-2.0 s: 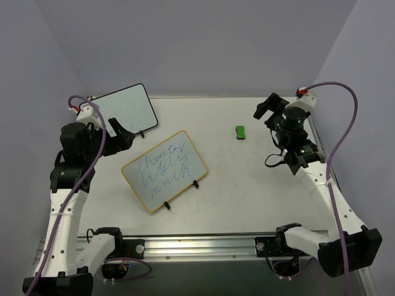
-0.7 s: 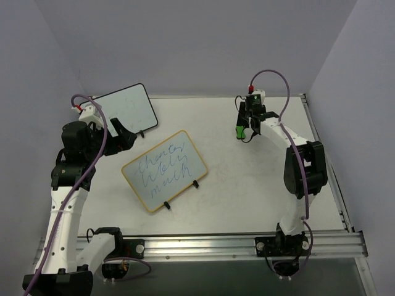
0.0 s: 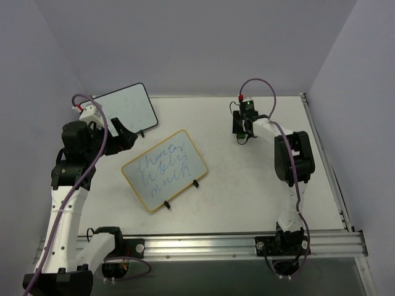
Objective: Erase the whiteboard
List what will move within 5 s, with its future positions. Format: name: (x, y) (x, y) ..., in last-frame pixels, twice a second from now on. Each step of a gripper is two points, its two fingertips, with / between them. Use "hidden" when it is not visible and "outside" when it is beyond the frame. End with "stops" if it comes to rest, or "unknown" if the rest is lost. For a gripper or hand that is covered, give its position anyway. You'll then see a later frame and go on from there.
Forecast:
green eraser: (240, 132) (240, 132) (240, 132) (240, 132) (208, 131) (173, 147) (156, 162) (150, 166) (144, 170) stops
robot's left gripper: (117, 140)/(137, 136) (118, 141)/(137, 136) (118, 141)/(137, 137) (116, 142)/(135, 135) (119, 163)/(135, 150) (120, 162)/(133, 149) (124, 157)/(133, 149) (138, 147)/(143, 144) (147, 146)/(150, 144) (150, 146)/(153, 145) (153, 146)/(155, 145)
robot's right gripper: (235, 131)/(242, 131) (236, 129)/(242, 129) (237, 130)/(241, 130) (236, 131)/(240, 131) (205, 131)/(209, 131) (170, 147)/(174, 145) (153, 163)/(157, 161) (149, 164)/(153, 162) (140, 167)/(144, 164) (138, 168)/(142, 166) (141, 166)/(145, 164)

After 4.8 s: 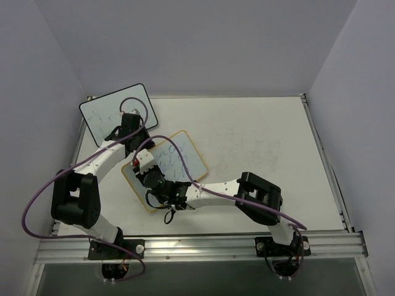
green eraser: (139, 171) (147, 167) (160, 157) (161, 155) (146, 164) (143, 165) (153, 158) (165, 153) (165, 152) (155, 158) (147, 161)
robot's left gripper: (152, 146)/(155, 145) (153, 146)/(155, 145) (153, 145)/(155, 144) (153, 145)/(156, 144) (154, 145)/(156, 144) (154, 145)/(156, 144) (153, 145)/(156, 144) (153, 145)/(156, 144) (146, 143)/(147, 143) (149, 147)/(149, 147) (150, 147)/(150, 147)
robot's right gripper: (139, 167)/(143, 165) (146, 162)/(150, 159) (165, 151)/(170, 149) (159, 152)/(163, 150) (144, 159)/(147, 157) (144, 159)/(148, 157) (154, 153)/(158, 151) (168, 147)/(173, 146) (167, 151)/(171, 150) (151, 159)/(154, 157) (147, 160)/(151, 157)

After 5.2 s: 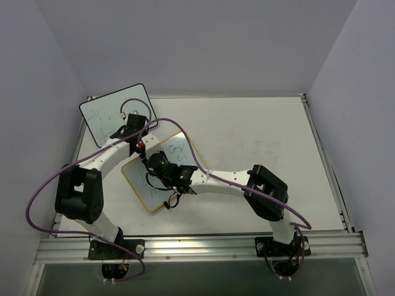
green eraser: (146, 161) (150, 159) (157, 154) (169, 148) (181, 145) (169, 155) (175, 148) (184, 144) (186, 145) (177, 153) (172, 159)
robot's right gripper: (147, 159)/(151, 157) (150, 157)/(154, 155) (156, 151)/(160, 150) (173, 147)/(177, 146) (183, 144)/(187, 143) (166, 158)/(170, 157) (175, 147)/(179, 146) (185, 144)/(189, 143) (187, 145)/(191, 144) (174, 156)/(178, 155) (168, 158)/(173, 157)

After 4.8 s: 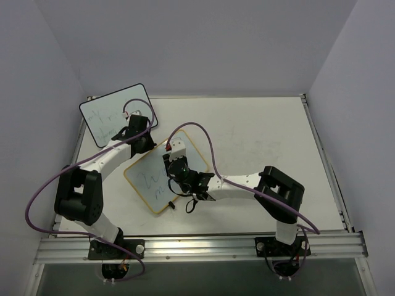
green eraser: (168, 161) (182, 155) (186, 155) (163, 169) (156, 176) (170, 166) (155, 178) (145, 191) (154, 182) (153, 173) (138, 187)
robot's right gripper: (167, 160)/(171, 158) (182, 153)/(186, 152) (187, 153)/(191, 152) (162, 163)/(166, 161) (155, 170)/(158, 168) (171, 160)/(175, 159) (154, 169)/(158, 167) (141, 185)/(144, 183) (153, 174)/(157, 171) (156, 164)/(160, 162) (136, 179)/(139, 176)

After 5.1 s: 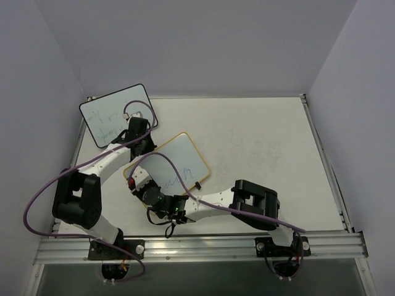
green eraser: (136, 190) (136, 188) (165, 166) (187, 158) (174, 170) (169, 174) (186, 167) (178, 172) (186, 169) (193, 165) (193, 167)
robot's right gripper: (134, 181)/(138, 178) (135, 180)/(139, 177) (164, 161)/(168, 159) (185, 157)/(189, 156) (171, 171)/(175, 169) (167, 174)/(171, 172) (188, 166)/(192, 165) (176, 172)/(180, 171) (179, 171)/(183, 170) (192, 165)/(196, 164) (186, 171)/(190, 171)

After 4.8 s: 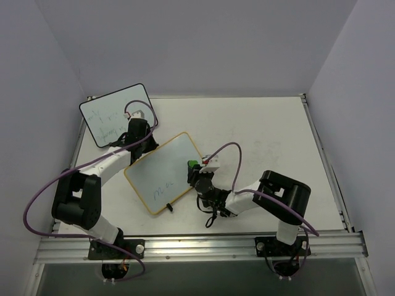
green eraser: (193, 167) (195, 168) (186, 169) (164, 178) (160, 181) (170, 175) (175, 171) (165, 175) (152, 186) stops
robot's right gripper: (189, 168)/(193, 168) (190, 169)/(194, 170) (190, 168)/(194, 169) (157, 179)/(161, 178) (154, 185)/(158, 184) (166, 176)/(170, 176) (174, 170)/(177, 171) (163, 176)/(167, 175) (145, 190)/(149, 188) (146, 189)/(150, 188) (149, 184)/(154, 183)

